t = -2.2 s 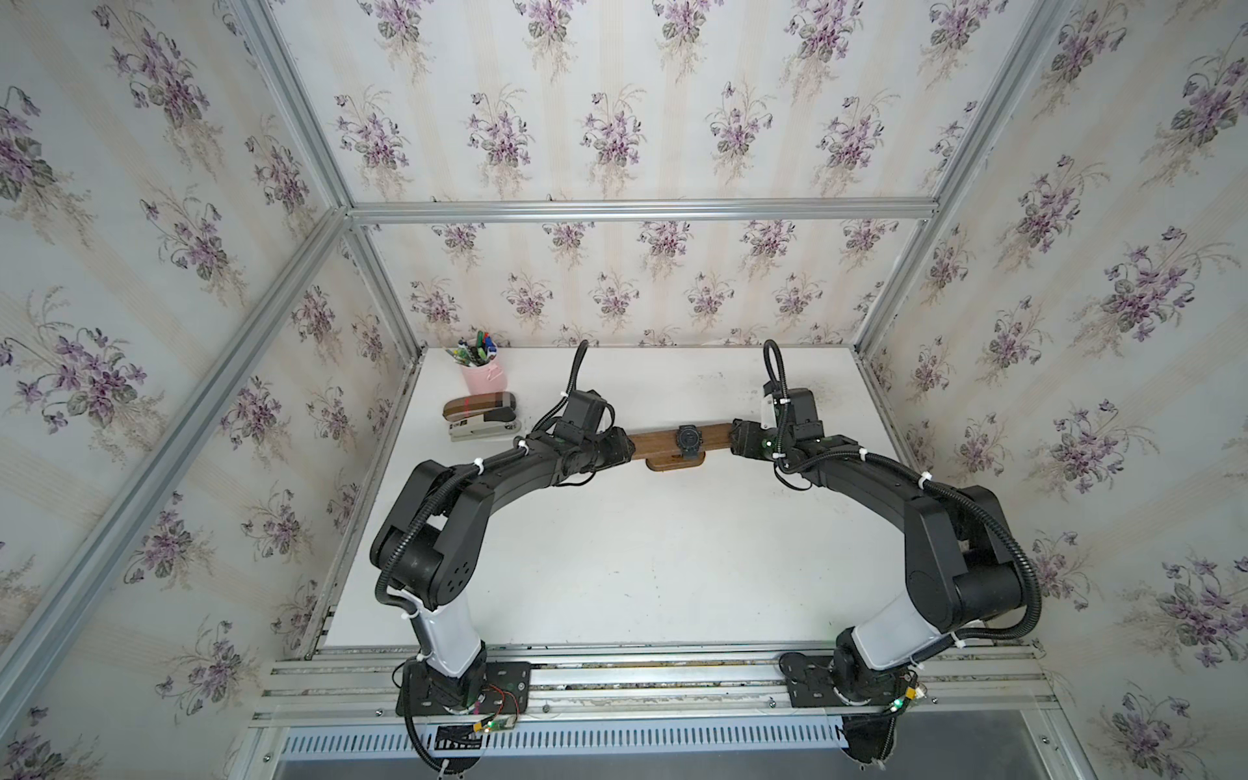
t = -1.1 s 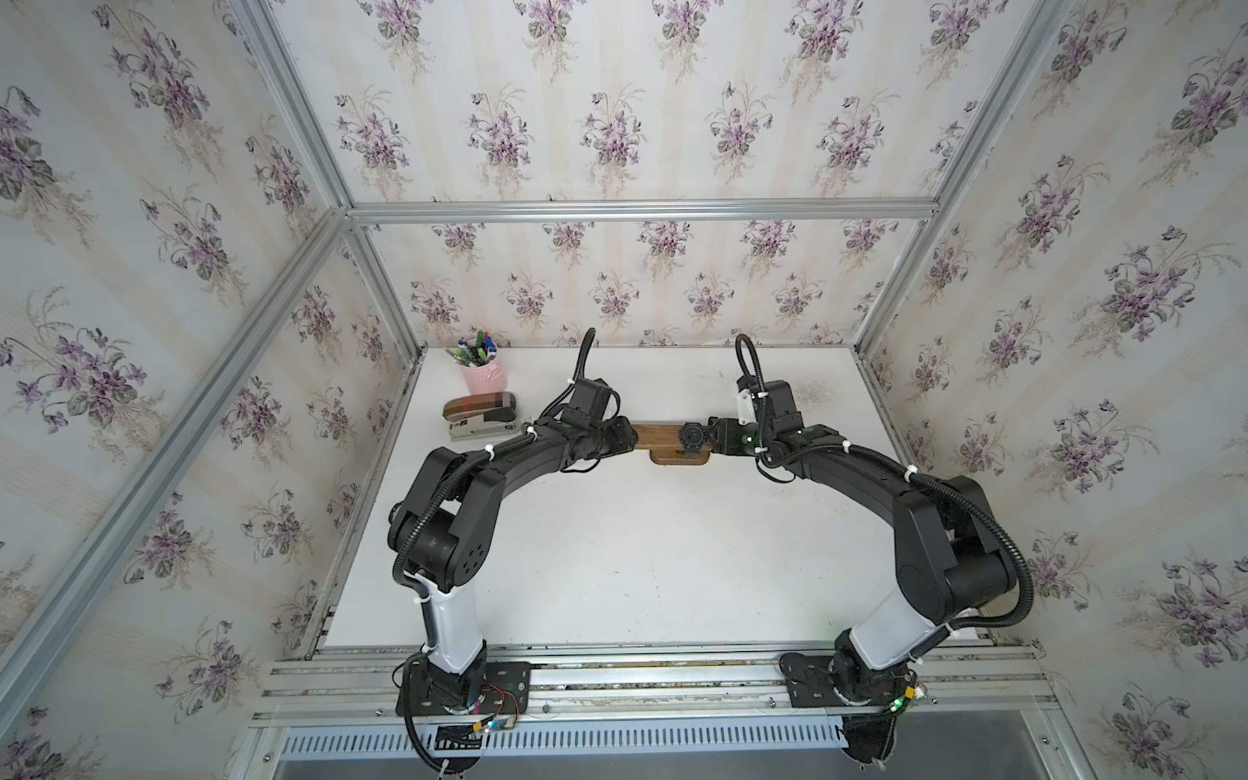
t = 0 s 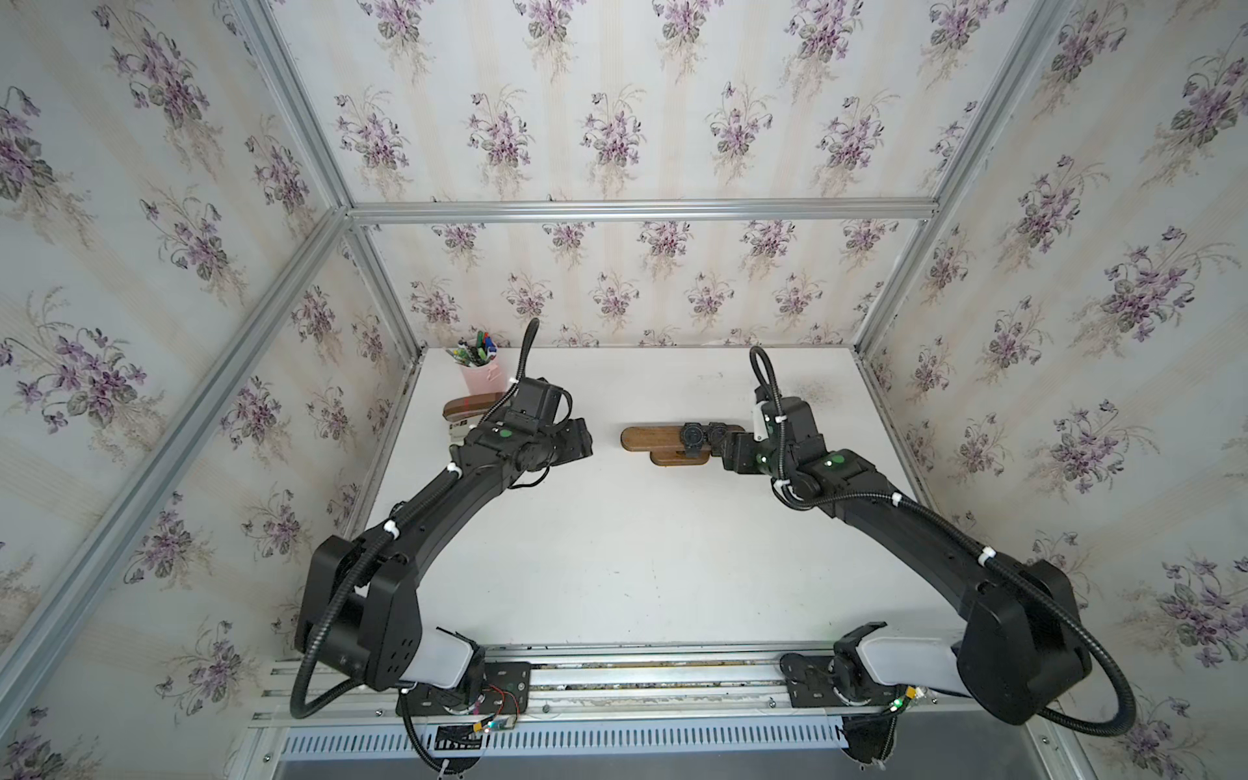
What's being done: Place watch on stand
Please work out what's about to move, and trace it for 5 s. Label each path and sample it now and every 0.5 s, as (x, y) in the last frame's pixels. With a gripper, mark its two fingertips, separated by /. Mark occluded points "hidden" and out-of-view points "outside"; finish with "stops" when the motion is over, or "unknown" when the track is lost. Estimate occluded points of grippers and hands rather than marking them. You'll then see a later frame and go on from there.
beige watch: hidden hidden hidden hidden hidden hidden (640, 456) (660, 460) (670, 472) (680, 485) (684, 483)
robot's left gripper: (555, 449)/(589, 439) (491, 475)/(521, 468) (500, 478)/(517, 475) (504, 480)/(512, 480) (510, 474)/(511, 474) (594, 455)/(595, 455) (647, 461)/(647, 462) (664, 469)/(665, 470) (678, 486)/(679, 487) (682, 497)/(683, 498) (678, 502)/(679, 508)
robot's right gripper: (719, 445)/(752, 446) (695, 480)/(727, 477) (694, 478)/(726, 475) (687, 473)/(719, 469) (678, 473)/(711, 468) (671, 468)/(702, 463) (666, 474)/(694, 469) (662, 485)/(680, 472) (659, 485)/(673, 469) (663, 488)/(673, 473) (677, 467)/(678, 465)

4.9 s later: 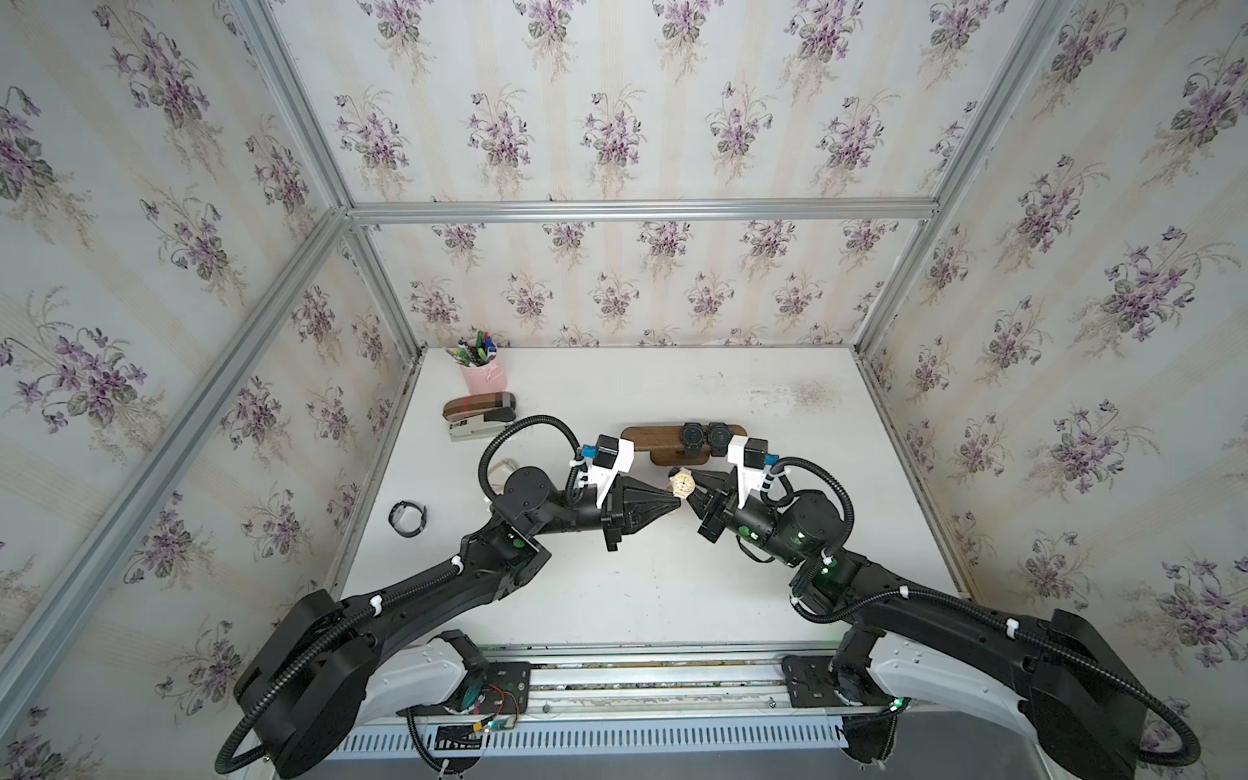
beige watch: (683, 484) (691, 480) (689, 463) (687, 459) (679, 458) (675, 460) (667, 471) (670, 479) (668, 484) stops
robot's left gripper: (679, 502)/(680, 504) (676, 502)/(679, 513) (666, 486)/(684, 509) (655, 466)/(680, 484) (665, 464)/(673, 468) (657, 455)/(659, 456) (659, 462)/(661, 463) (673, 473)/(675, 475) (670, 478)/(671, 480) (650, 470)/(651, 471) (670, 480)/(671, 482)
robot's right gripper: (672, 471)/(673, 470) (687, 462)/(688, 461) (692, 446)/(693, 446) (689, 448)/(690, 448) (685, 454)/(686, 453) (683, 466)/(684, 466) (669, 485)/(688, 472) (667, 487)/(688, 472) (662, 490)/(684, 477) (685, 491)/(708, 477) (670, 500)/(686, 484)

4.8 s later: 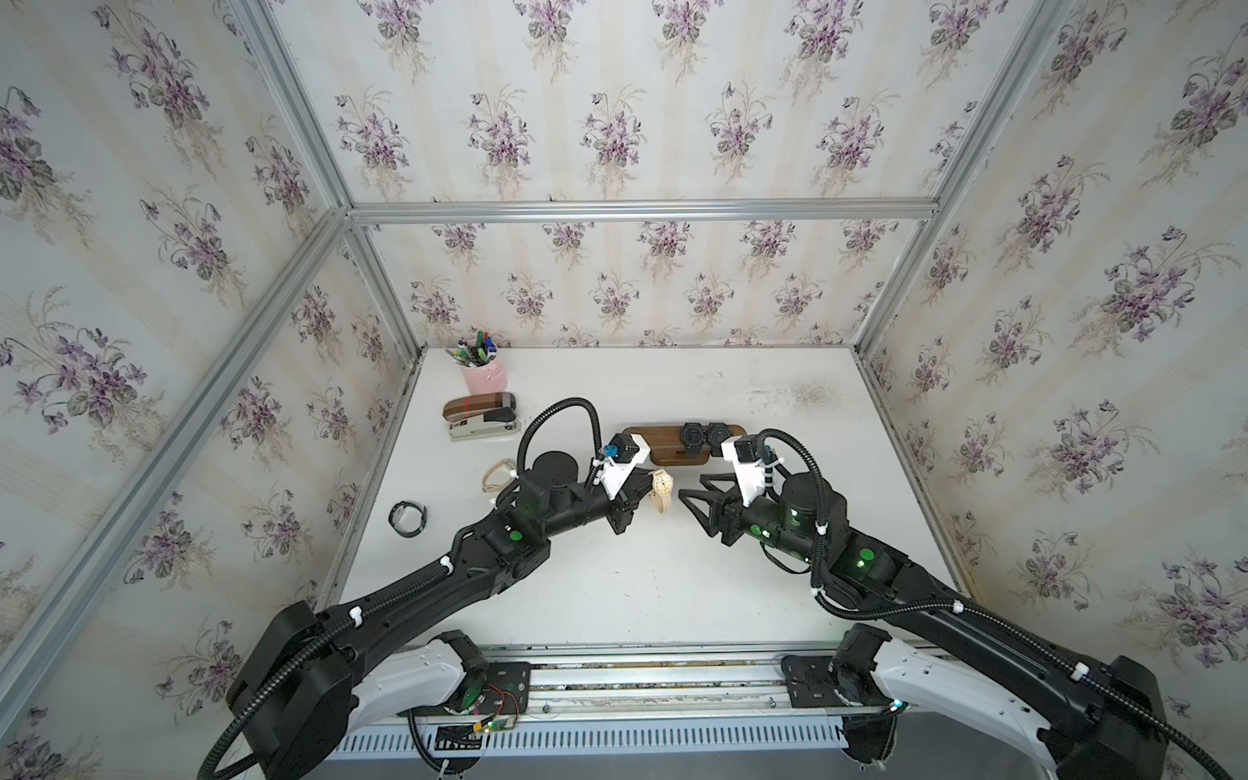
beige watch: (663, 489) (669, 496) (677, 500) (686, 488) (679, 474) (668, 474) (665, 474) (665, 474) (659, 482) (630, 454) (613, 434)
robot's left gripper: (662, 476)/(663, 478) (676, 485)/(677, 487) (680, 486)/(681, 489) (645, 464)/(669, 490) (627, 479)/(656, 496) (650, 482)/(675, 499) (658, 489)/(671, 498) (660, 489)/(670, 497) (648, 464)/(660, 470) (605, 423)/(619, 426) (602, 420)/(615, 422)
robot's right gripper: (680, 493)/(700, 479) (662, 506)/(673, 493) (662, 502)/(663, 501) (684, 466)/(685, 465) (686, 459)/(688, 458) (671, 464)/(673, 463) (670, 465)/(671, 465) (671, 466)/(673, 465) (662, 471)/(686, 461) (757, 428)/(787, 435) (765, 425)/(795, 440)

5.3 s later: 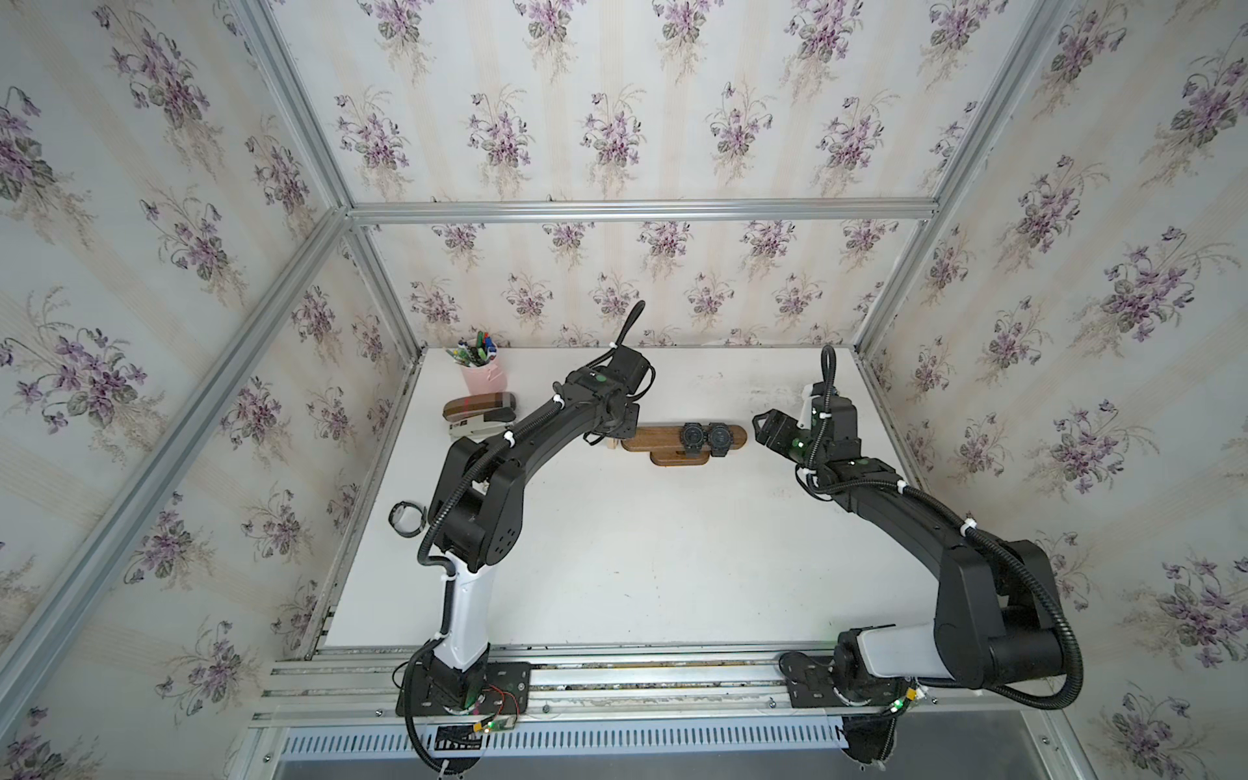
beige watch: (618, 437) (628, 439) (634, 443) (636, 441) (643, 439) (645, 439) hidden hidden hidden (675, 437) (675, 437)
robot's left gripper: (606, 425)/(620, 427) (620, 429)/(633, 432) (630, 429)/(643, 432) (630, 427)/(644, 430) (638, 428)/(652, 431) (648, 430)/(662, 433) (661, 429)/(674, 432) (666, 431)/(685, 436) (663, 430)/(682, 435) (534, 455)/(559, 452) (506, 461)/(529, 456)
robot's right gripper: (755, 419)/(784, 434) (743, 423)/(769, 436) (736, 427)/(759, 440) (741, 414)/(762, 426) (739, 436)/(754, 446) (735, 431)/(749, 440) (746, 429)/(761, 441) (748, 427)/(761, 438) (755, 427)/(770, 437) (758, 450)/(775, 458) (752, 462)/(769, 469)

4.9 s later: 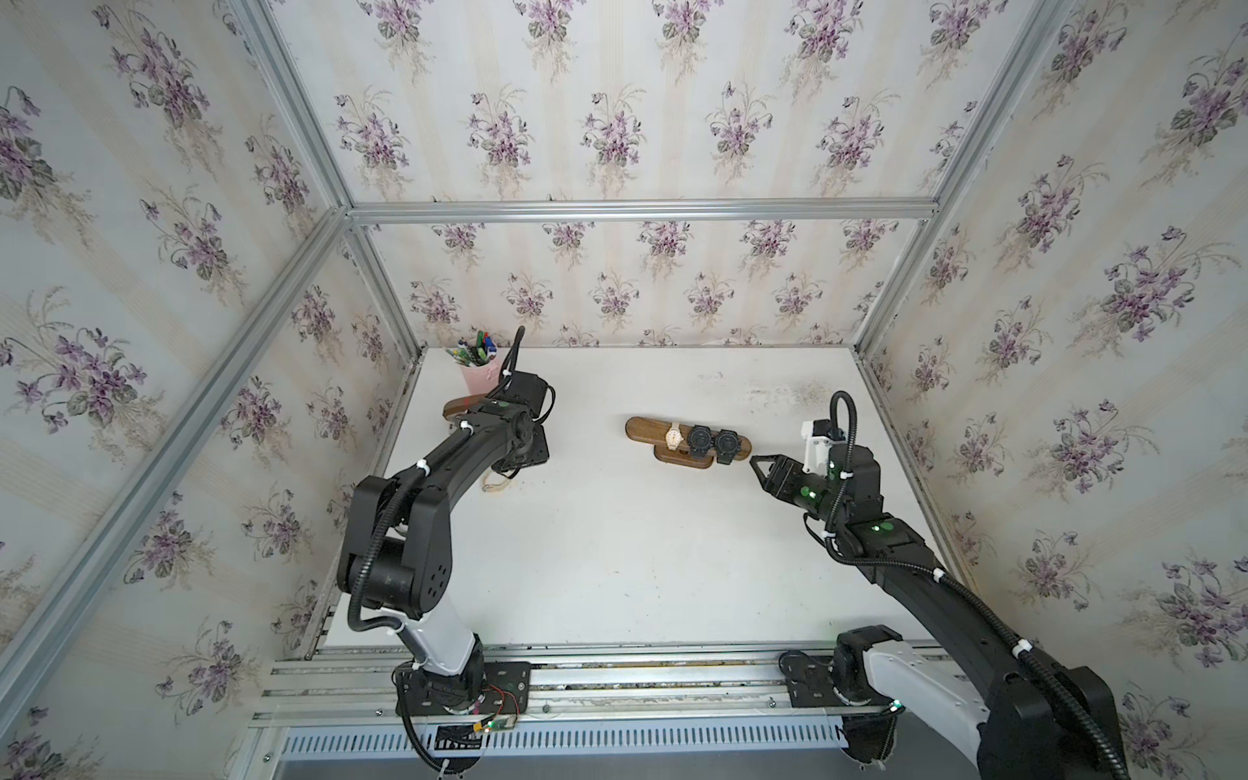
beige watch: (499, 476) (499, 476) (498, 471) hidden (643, 445) (679, 456) (680, 454) (683, 459) (687, 477) (694, 488) (693, 485)
robot's left gripper: (509, 462)/(532, 457) (504, 468)/(522, 464) (513, 469)/(517, 468) (551, 451)/(554, 450) (646, 449)/(649, 449) (682, 463)/(685, 465) (687, 466)/(689, 468) (671, 472)/(674, 475) (679, 485)/(681, 489) (695, 501)/(697, 505) (701, 506)/(703, 510)
robot's right gripper: (752, 460)/(770, 467) (751, 462)/(769, 469) (752, 464)/(770, 470) (744, 462)/(761, 467) (705, 467)/(722, 467) (698, 469)/(712, 464) (687, 466)/(699, 456) (700, 453)/(717, 448) (693, 473)/(709, 471) (673, 487)/(684, 475) (671, 482)/(680, 469)

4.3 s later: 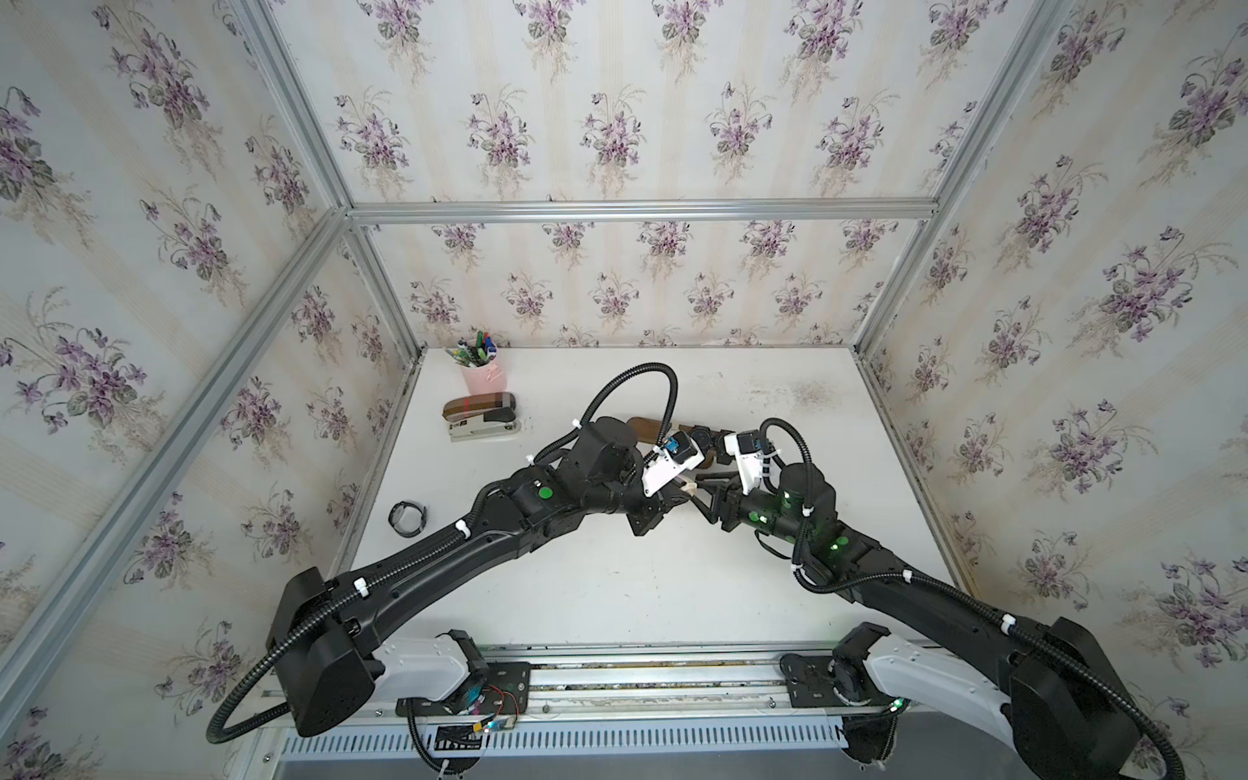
beige watch: (694, 489) (694, 487) (693, 484) (694, 481) (698, 480) (694, 485) (690, 482) (688, 486) (669, 474) hidden hidden
robot's left gripper: (686, 493)/(688, 497) (700, 505)/(701, 509) (700, 502)/(701, 506) (676, 484)/(692, 512) (650, 459)/(671, 473) (664, 463)/(681, 475) (660, 472)/(676, 486) (682, 481)/(688, 486) (667, 463)/(669, 464) (631, 454)/(633, 455) (649, 466)/(650, 467)
robot's right gripper: (682, 486)/(696, 478) (672, 485)/(682, 471) (672, 478)/(673, 476) (693, 462)/(694, 462) (696, 459)/(697, 458) (687, 461)/(688, 460) (688, 460)/(689, 459) (684, 462)/(685, 461) (680, 461)/(689, 451) (683, 466)/(702, 454) (666, 478)/(683, 468)

